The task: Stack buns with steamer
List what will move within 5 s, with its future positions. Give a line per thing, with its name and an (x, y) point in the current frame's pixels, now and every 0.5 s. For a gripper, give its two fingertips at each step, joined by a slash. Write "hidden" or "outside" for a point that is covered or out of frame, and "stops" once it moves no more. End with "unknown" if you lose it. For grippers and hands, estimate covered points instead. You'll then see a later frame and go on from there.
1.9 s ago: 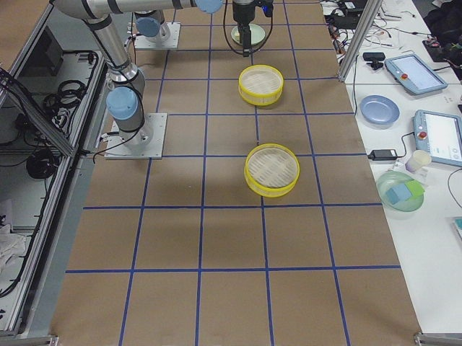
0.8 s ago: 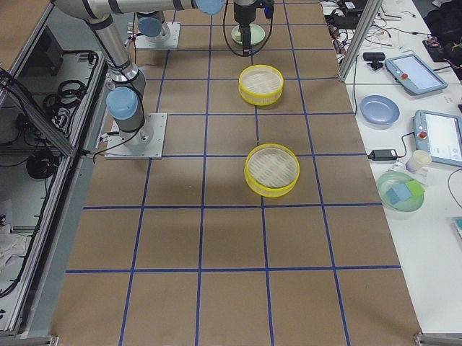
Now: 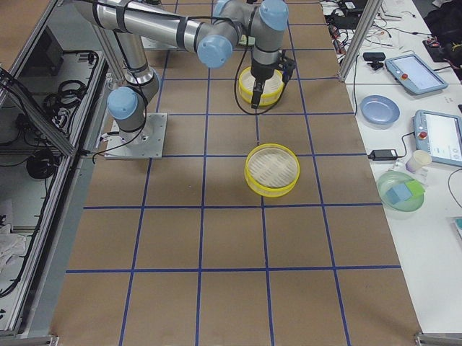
yellow steamer basket: (271, 170) (271, 170) (271, 170) (271, 170) (271, 170) (271, 170) (270, 169) (269, 167) (272, 162) (275, 149) (273, 122)
white bun: hidden hidden (246, 31) (246, 31) (246, 30) (253, 34) (261, 41) (266, 61) (270, 77) (270, 79) hidden
robot's left gripper: (247, 18)/(244, 25) (243, 28)/(241, 34) (241, 32)/(239, 37) (240, 37)/(240, 38) (246, 31)/(246, 31) (255, 27)/(255, 27) (263, 43)/(263, 43) (266, 60)/(266, 60) (263, 68)/(266, 69) (262, 56)/(269, 59) (262, 27)/(269, 34)
robot's right gripper: (258, 89)/(254, 106) (265, 134)/(258, 152) (271, 168)/(267, 188) (273, 179)/(273, 199) (275, 184)/(277, 202) (271, 189)/(273, 197) (271, 191)/(271, 193) (273, 190)/(274, 191) (276, 184)/(276, 186) (278, 174)/(278, 176) (275, 138)/(275, 140)

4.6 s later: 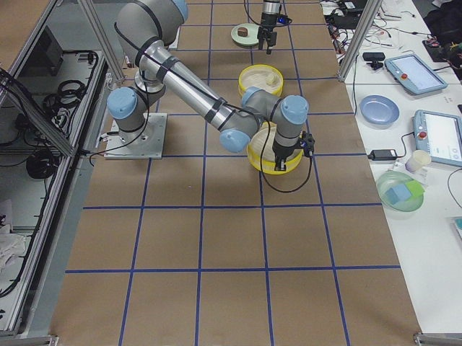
yellow steamer basket: (275, 147) (273, 116) (271, 85) (268, 76) (266, 74) stops
robot's left gripper: (261, 51)/(269, 56) (262, 22)/(267, 29) (255, 9)/(255, 17) (248, 16)/(245, 23) (246, 27)/(242, 33) (245, 33)/(241, 38) (247, 33)/(246, 35) (256, 25)/(256, 26) (260, 25)/(261, 26) (261, 28)/(262, 28) (264, 32)/(265, 32)
robot's right gripper: (277, 169)/(278, 171) (275, 130)/(275, 131) (269, 95)/(269, 97) (259, 87)/(259, 88) (259, 84)/(258, 86) (258, 87)/(258, 88) (257, 87)/(256, 88) (258, 87)/(258, 88) (258, 87)/(258, 88) (259, 85)/(257, 90) (264, 75)/(259, 88)

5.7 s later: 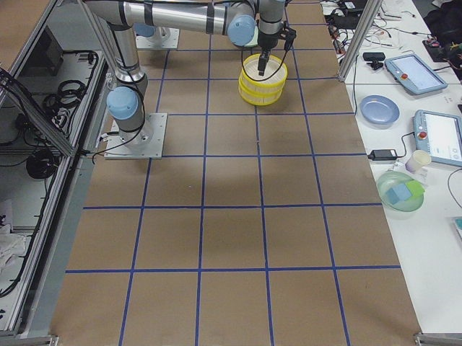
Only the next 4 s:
brown bun: hidden (261, 55) (263, 62) (264, 65) stops
robot's left gripper: (267, 46)/(269, 46) (264, 58)/(268, 58) (260, 55)/(272, 55) (260, 52)/(272, 53) (260, 25)/(265, 31) outside/(257, 7) outside stops
robot's right gripper: (264, 54)/(260, 68) (248, 40)/(246, 55) (245, 41)/(247, 55) stops

